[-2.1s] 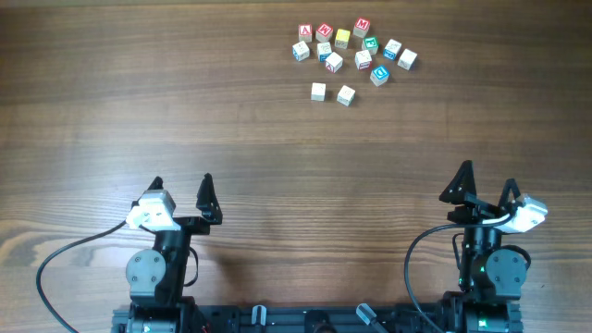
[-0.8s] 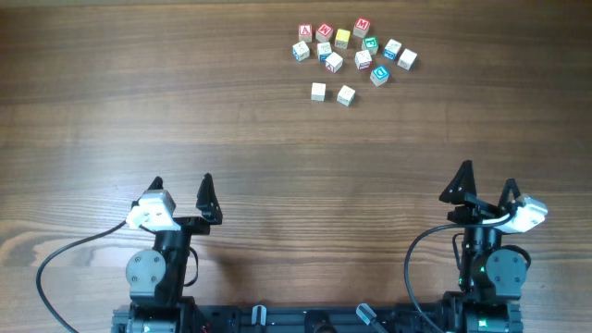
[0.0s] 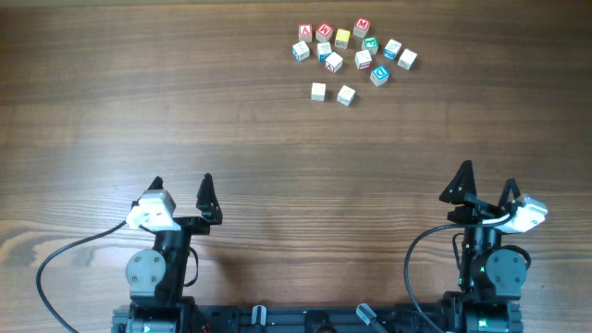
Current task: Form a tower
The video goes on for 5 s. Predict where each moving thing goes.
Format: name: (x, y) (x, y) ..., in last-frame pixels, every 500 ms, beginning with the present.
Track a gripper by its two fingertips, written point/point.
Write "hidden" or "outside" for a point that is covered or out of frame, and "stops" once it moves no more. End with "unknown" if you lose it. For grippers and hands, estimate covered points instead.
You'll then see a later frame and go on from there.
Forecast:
robot's left gripper: (160, 179)/(207, 176) (169, 175)/(215, 177) (193, 91)/(238, 99) (263, 49)/(307, 53) (310, 52)/(350, 50) (316, 65)/(349, 63) (318, 57)/(354, 55) (326, 58)/(346, 57) (330, 20)/(347, 19) (291, 100)/(304, 100) (321, 132)/(333, 139)

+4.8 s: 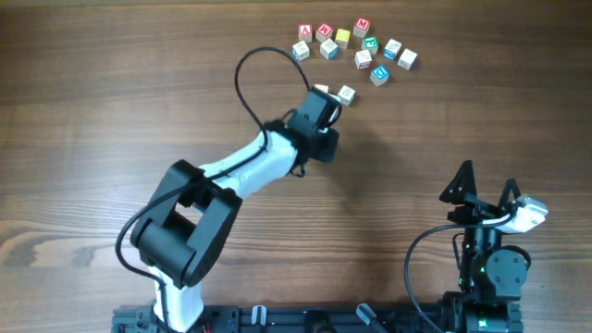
robot's left gripper: (316, 137)/(327, 141) (325, 125)/(337, 136) (316, 125)/(331, 138) (308, 107)/(338, 134) (302, 125)/(323, 146) (311, 133)/(318, 137) (312, 135)/(325, 138) (313, 135)/(324, 137) (308, 135)/(326, 137) (311, 133)/(326, 134) (308, 132)/(322, 133)

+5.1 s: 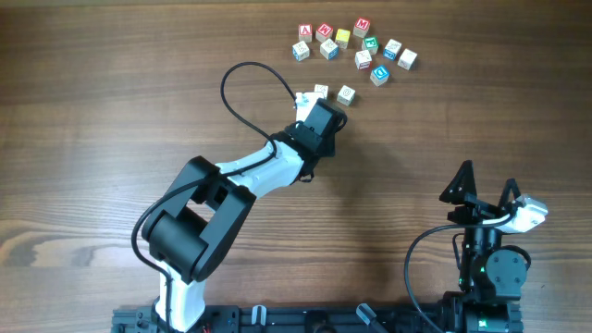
robot's left gripper: (307, 133)/(323, 133) (278, 123)/(323, 129) (132, 172)/(197, 174) (115, 223)/(179, 225) stops
robot's right gripper: (467, 162)/(509, 178) (467, 162)/(509, 178) (467, 162)/(509, 178) (464, 161)/(500, 177) (427, 160)/(449, 164) (380, 78)/(421, 93) (337, 59)/(376, 77) (340, 85)/(368, 101) (346, 95)/(356, 100) (326, 98)/(338, 98) (311, 126)/(323, 125)

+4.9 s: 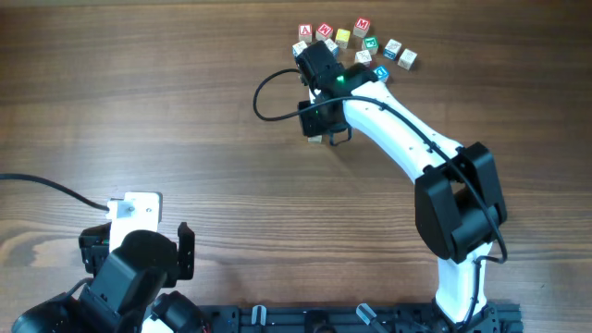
white block with red letter: (363, 59) (363, 59) (363, 59) (363, 59) (363, 59) hidden hidden hidden hidden (301, 154) hidden
robot's right gripper: (311, 127)/(323, 124) (313, 124)/(325, 124) (312, 128)/(326, 128) (291, 116)/(333, 116) (316, 56)/(357, 67) (335, 49)/(372, 53) (354, 54)/(364, 54) (330, 74)/(344, 73) (309, 121)/(324, 120) (273, 143)/(310, 134) (288, 163)/(312, 157)

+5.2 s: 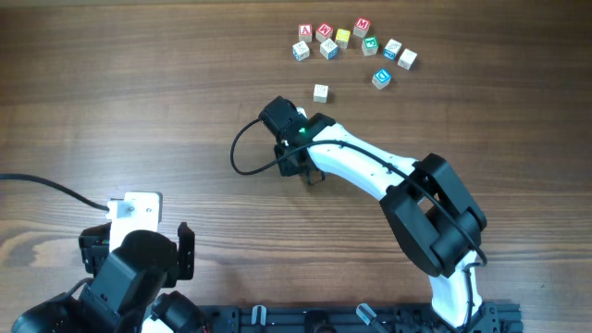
robot's right gripper: (293, 162)/(306, 158) (281, 132)/(293, 129) (320, 117)/(333, 115) (315, 125)/(327, 122) (312, 126)/(329, 122) (314, 125)/(325, 123) (314, 124)/(324, 122) (301, 126)/(335, 116) (297, 134)/(338, 129) (301, 133)/(333, 129) (310, 133)/(322, 132)

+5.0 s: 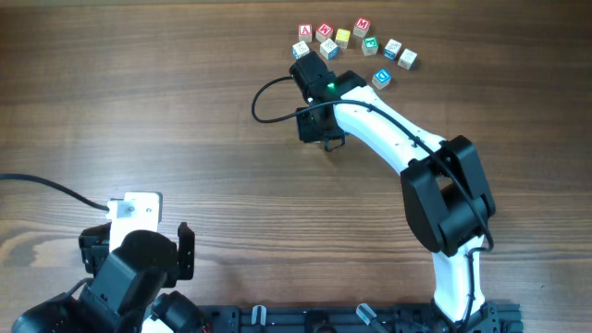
robot's right gripper: (310, 133)/(322, 132) (310, 129)/(321, 128) (310, 132)/(322, 132) (311, 133)/(322, 133) (311, 133)/(322, 133) (308, 134)/(319, 133) (308, 133)/(320, 133) (298, 133)/(332, 132) (299, 133)/(325, 95) (315, 150)/(323, 112) (314, 149)/(318, 117)

